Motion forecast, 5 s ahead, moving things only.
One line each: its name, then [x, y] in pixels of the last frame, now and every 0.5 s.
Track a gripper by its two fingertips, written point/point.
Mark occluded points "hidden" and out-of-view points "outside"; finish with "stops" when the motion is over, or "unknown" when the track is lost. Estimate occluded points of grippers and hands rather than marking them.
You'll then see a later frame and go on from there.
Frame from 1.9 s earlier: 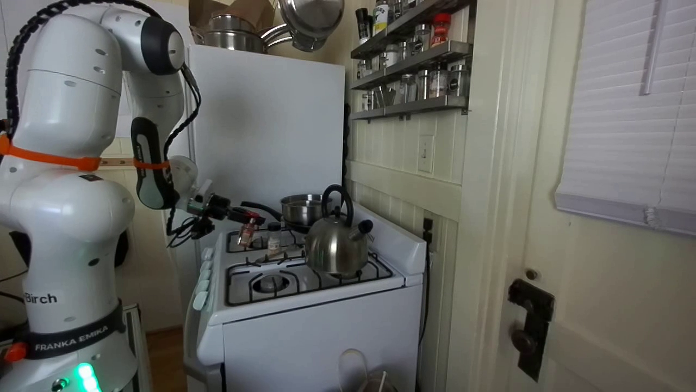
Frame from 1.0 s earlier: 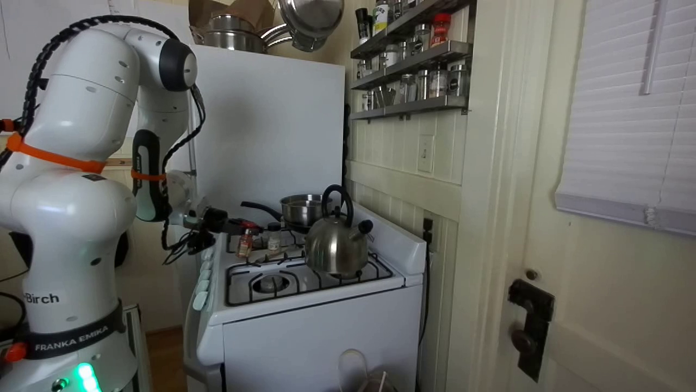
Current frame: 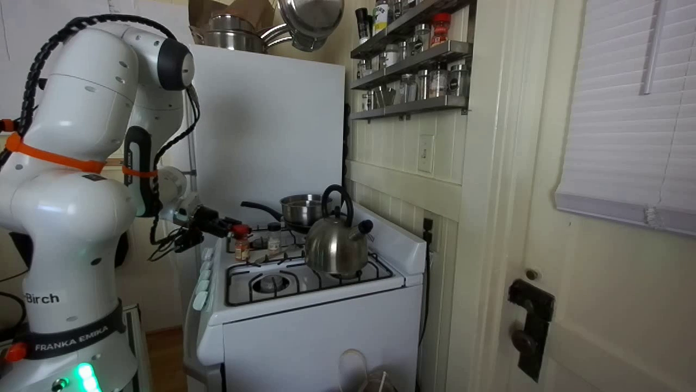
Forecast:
gripper: [244, 235]/[251, 230] [217, 243]/[229, 238] [205, 240]/[220, 238] [218, 236]/[231, 234] [228, 234]/[238, 231] [231, 236]/[238, 232] [231, 237]/[237, 235] [231, 235]/[237, 232] [224, 243]/[233, 238] [225, 245]/[235, 241] [232, 246]/[243, 241]

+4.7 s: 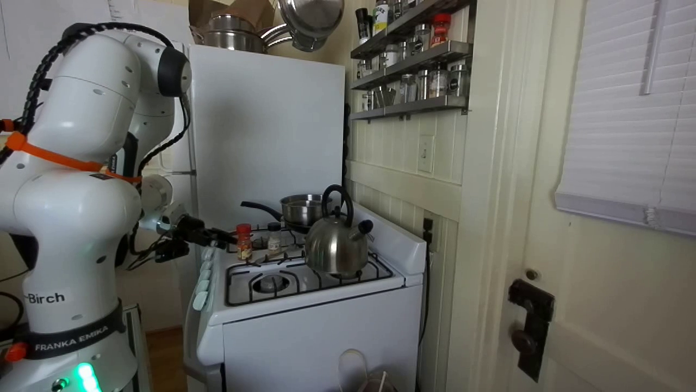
red-capped spice bottle with yellow label: [244, 243] [245, 243] [246, 243] [246, 243] [246, 243] [246, 243] [231, 231] [216, 215] [215, 199] [226, 189] [248, 144]
gripper: [227, 245]/[238, 241] [233, 245]/[244, 240] [235, 242]/[244, 237] [239, 244]/[247, 238] [241, 247]/[248, 242] [246, 247]/[250, 244] [231, 235]/[235, 232] [216, 224]/[220, 222] [214, 203]/[216, 202] [227, 194]/[231, 194] [251, 153]/[257, 154]

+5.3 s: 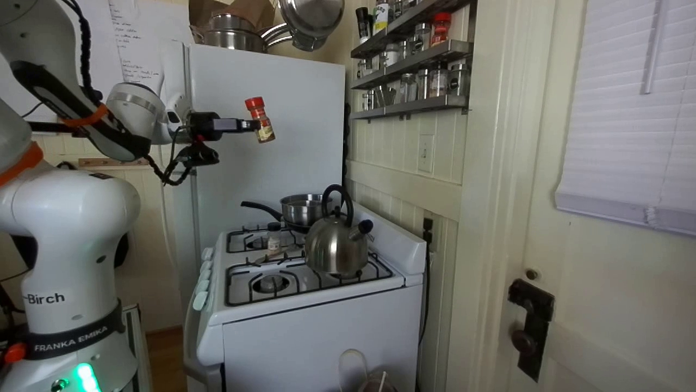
red-capped spice bottle with yellow label: [260, 120] [271, 94] [284, 66] [326, 29] [342, 24] [357, 17] [368, 8] [387, 12] [400, 15] [413, 15] [423, 11]
gripper: [261, 124]/[267, 125] [275, 95]/[280, 94] [285, 72]/[288, 74] [331, 29]/[329, 35] [346, 25]/[344, 32] [366, 16]/[364, 23] [368, 2]/[364, 10] [391, 8]/[387, 15] [406, 13]/[402, 20] [421, 15]/[417, 23] [426, 7]/[422, 15]

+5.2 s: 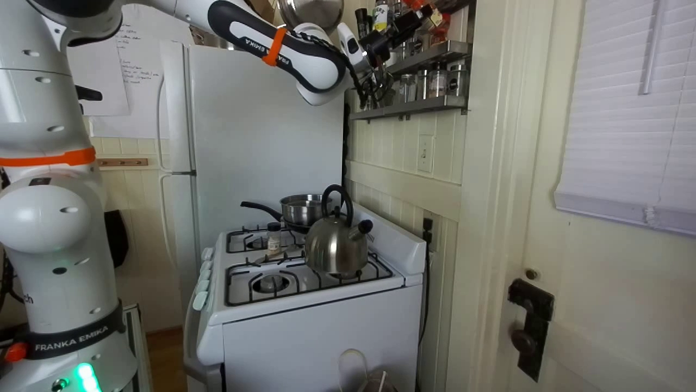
red-capped spice bottle with yellow label: [426, 9] [428, 22] [433, 29] [439, 28] [447, 25] [446, 24] [447, 23] [447, 28] stops
gripper: [429, 8]/[425, 16] [434, 19]/[430, 26] [438, 28]/[434, 35] [444, 28]/[438, 34] [454, 29]/[446, 34] [453, 29]/[443, 33] [454, 29]/[444, 34] [452, 34]/[442, 41] [451, 42]/[434, 52] [439, 40]/[419, 54] [430, 29]/[410, 44]

